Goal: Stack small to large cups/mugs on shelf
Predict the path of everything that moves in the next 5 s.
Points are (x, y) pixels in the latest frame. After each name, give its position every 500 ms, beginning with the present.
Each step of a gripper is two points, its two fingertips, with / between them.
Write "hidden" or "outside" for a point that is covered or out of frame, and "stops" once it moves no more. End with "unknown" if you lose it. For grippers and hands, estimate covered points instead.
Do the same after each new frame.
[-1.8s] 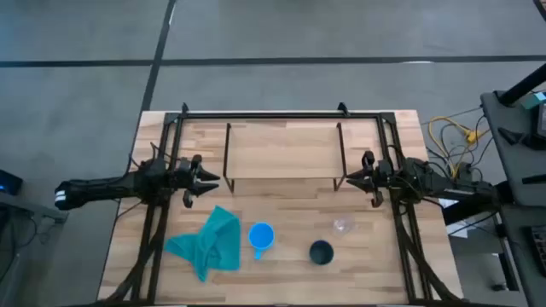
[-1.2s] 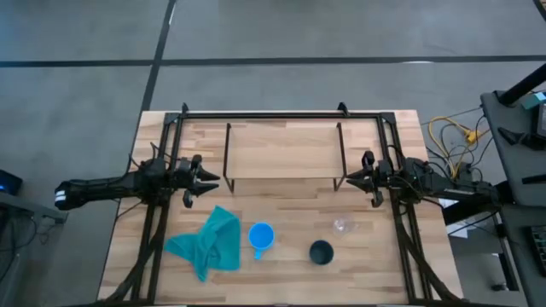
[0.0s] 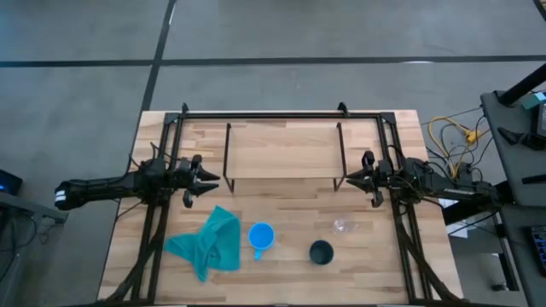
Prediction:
robot's left gripper: (222, 182)/(221, 188) (222, 182)/(221, 188) (222, 182)/(221, 188) (218, 167)/(217, 174) (215, 163)/(214, 169) (231, 130)/(228, 139) (240, 135)/(237, 144) (249, 146)/(247, 153) (253, 160)/(252, 167) (261, 183)/(259, 188) (262, 186)/(260, 191)
robot's right gripper: (346, 180)/(345, 177) (346, 180)/(345, 177) (346, 180)/(345, 177) (358, 166)/(357, 163) (370, 154)/(369, 151) (377, 146)/(376, 143) (385, 133)/(384, 129) (361, 151)/(360, 148) (352, 166)/(352, 163) (352, 187)/(352, 184) (343, 206)/(344, 204)

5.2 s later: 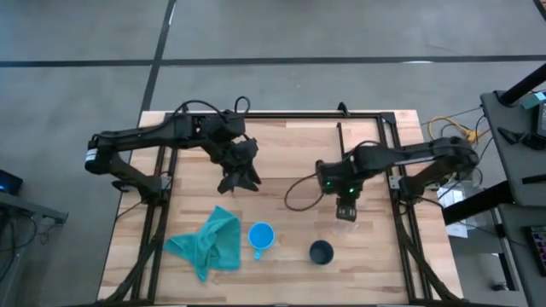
clear plastic cup: (344, 225) (344, 225) (347, 227) (349, 229) (346, 228) (346, 228) (346, 228) (347, 228) (343, 226) (304, 187) (276, 153)
robot's left gripper: (260, 185)/(258, 190) (240, 171)/(236, 178) (222, 159)/(217, 167) (229, 160)/(224, 169) (233, 160)/(228, 168) (233, 159)/(228, 168) (232, 159)/(227, 168) (230, 159)/(226, 167) (226, 155)/(222, 164) (210, 143)/(205, 152) (208, 142)/(203, 152)
robot's right gripper: (340, 210)/(341, 207) (339, 217)/(339, 214) (339, 217)/(339, 214) (341, 216)/(341, 213) (341, 220)/(341, 217) (341, 221)/(341, 217) (341, 218)/(341, 210) (345, 219)/(345, 211) (342, 215)/(342, 215) (313, 171)/(313, 170) (288, 141)/(288, 141)

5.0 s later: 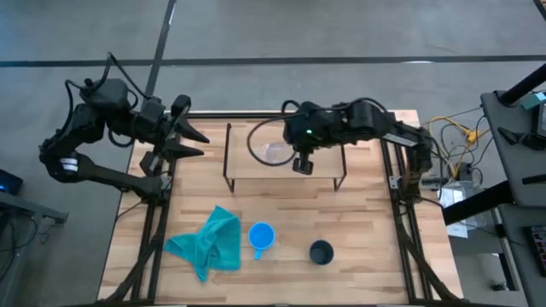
clear plastic cup: (276, 153) (264, 150) (271, 150) (279, 151) (287, 149) (299, 142) (320, 152) (328, 155) (324, 153) (320, 154) (320, 155)
robot's left gripper: (208, 142)/(203, 152) (204, 138)/(200, 148) (211, 141)/(207, 151) (216, 142)/(212, 152) stops
robot's right gripper: (288, 141)/(288, 141) (271, 138)/(271, 138) (264, 147)/(264, 147) (274, 145)/(274, 145) (294, 139)/(294, 139) (307, 128)/(307, 128) (321, 145)/(321, 145) (335, 141)/(335, 141) (325, 138)/(325, 138) (319, 143)/(319, 141) (319, 139)/(319, 133)

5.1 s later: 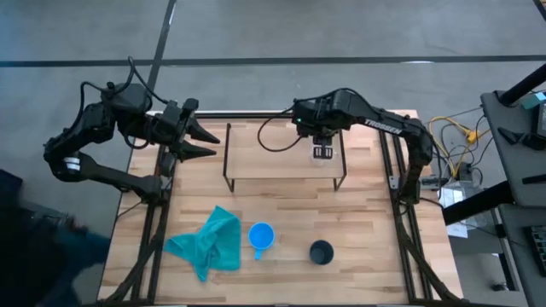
bright blue mug: (261, 237) (261, 237) (261, 237) (261, 237) (261, 237) (261, 237) (261, 237) (261, 237) (260, 237) (270, 235) (272, 177)
robot's left gripper: (220, 143)/(216, 152) (227, 145)/(224, 154) (243, 164)/(241, 171) (248, 195)/(247, 201) (262, 215)/(261, 221) (263, 221)/(263, 227) (258, 222)/(259, 227) (259, 222)/(260, 228) (260, 224)/(262, 229) (271, 221)/(271, 221) (268, 164)/(268, 164)
robot's right gripper: (318, 137)/(318, 131) (315, 135)/(316, 129) (329, 140)/(330, 136) (326, 153)/(327, 149) (322, 160)/(322, 156) (322, 172)/(322, 168) stops

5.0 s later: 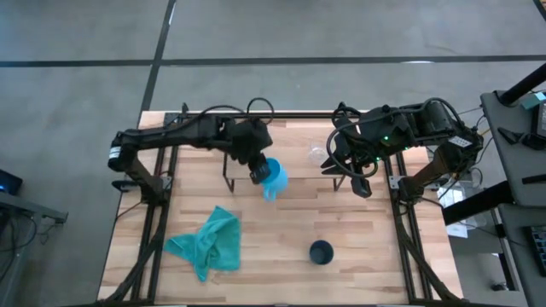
bright blue mug: (272, 177) (286, 152) (283, 151) (280, 151) (283, 151) (288, 148) stops
robot's left gripper: (268, 164)/(268, 164) (280, 137)/(280, 137) (278, 136)/(278, 136) (277, 139)/(277, 139) (281, 137)/(281, 138) (284, 134)/(285, 138) (286, 121)/(288, 125) (248, 102)/(249, 107) (222, 88)/(223, 93) stops
robot's right gripper: (322, 172)/(322, 168) (322, 172)/(321, 168) (322, 172)/(321, 168) (322, 172)/(321, 168) (322, 172)/(321, 168) (322, 172)/(321, 168) (323, 172)/(322, 168) (331, 194)/(331, 190) (328, 214)/(328, 211) (322, 233)/(323, 229) (323, 241)/(325, 234)

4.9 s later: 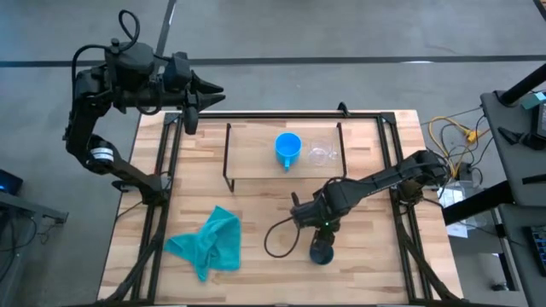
dark teal cup: (321, 252) (321, 252) (322, 252) (320, 253) (310, 238) (290, 196) (272, 152) (264, 139) (257, 151) (253, 158) (264, 176)
robot's left gripper: (224, 91)/(225, 96) (224, 91)/(225, 96) (225, 91)/(226, 96) (225, 91)/(226, 96) (225, 91)/(226, 96) (229, 92)/(230, 97) (239, 108)/(241, 113) (244, 110)/(246, 115) (245, 114)/(247, 119) (245, 114)/(247, 118) (246, 118)/(248, 123)
robot's right gripper: (324, 241)/(326, 234) (322, 243)/(324, 236) (324, 246)/(327, 239) (320, 248)/(321, 243) (317, 240)/(318, 240) (296, 170)/(296, 170) (284, 133)/(284, 133) (276, 121)/(276, 121) (262, 142)/(262, 142) (259, 147)/(259, 147) (271, 165)/(271, 165)

